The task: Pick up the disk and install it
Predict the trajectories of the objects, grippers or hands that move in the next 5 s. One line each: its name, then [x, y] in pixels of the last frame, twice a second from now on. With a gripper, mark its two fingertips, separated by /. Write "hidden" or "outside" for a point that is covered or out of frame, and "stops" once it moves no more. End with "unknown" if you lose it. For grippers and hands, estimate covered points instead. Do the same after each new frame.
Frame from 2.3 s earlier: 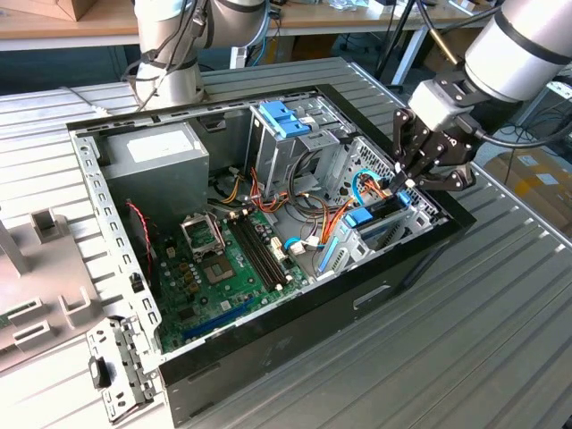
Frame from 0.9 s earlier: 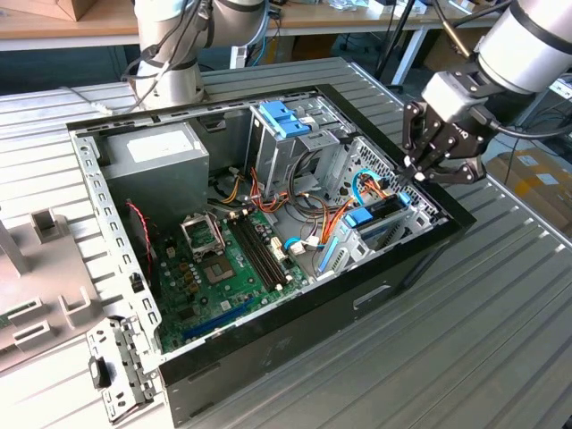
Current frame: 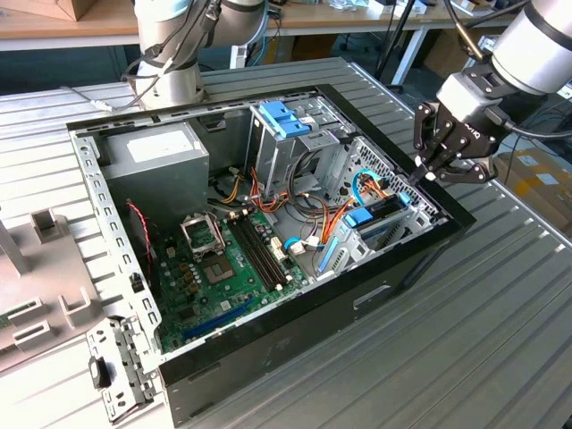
gripper: [418, 178]/[419, 178] [418, 178]/[419, 178] [418, 178]/[419, 178] [414, 180]/[414, 180] [410, 177]/[416, 184] [402, 172]/[417, 191] [395, 171]/[409, 189] [388, 169]/[403, 188] [384, 172]/[398, 190] stops

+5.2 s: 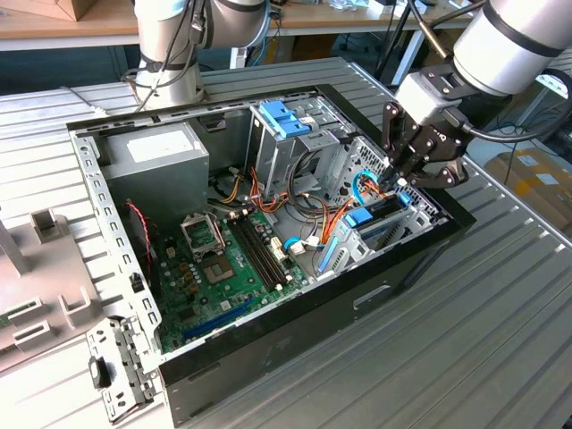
gripper: [385, 176]/[394, 188] [388, 180]/[391, 184] [388, 181]/[391, 184] [391, 184]/[393, 187] [392, 186]/[395, 190] [393, 188]/[396, 192] stops

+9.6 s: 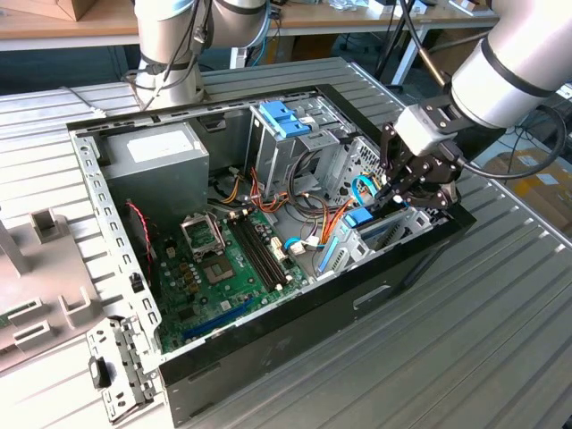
gripper: [385, 195]/[387, 199] [383, 193]/[389, 201] [388, 184]/[394, 192] [389, 177]/[395, 185] [388, 184]/[388, 184] [385, 190]/[386, 190] [384, 194]/[384, 194] [384, 194]/[384, 195] [388, 186]/[388, 186] [392, 179]/[392, 179] [397, 174]/[397, 175]

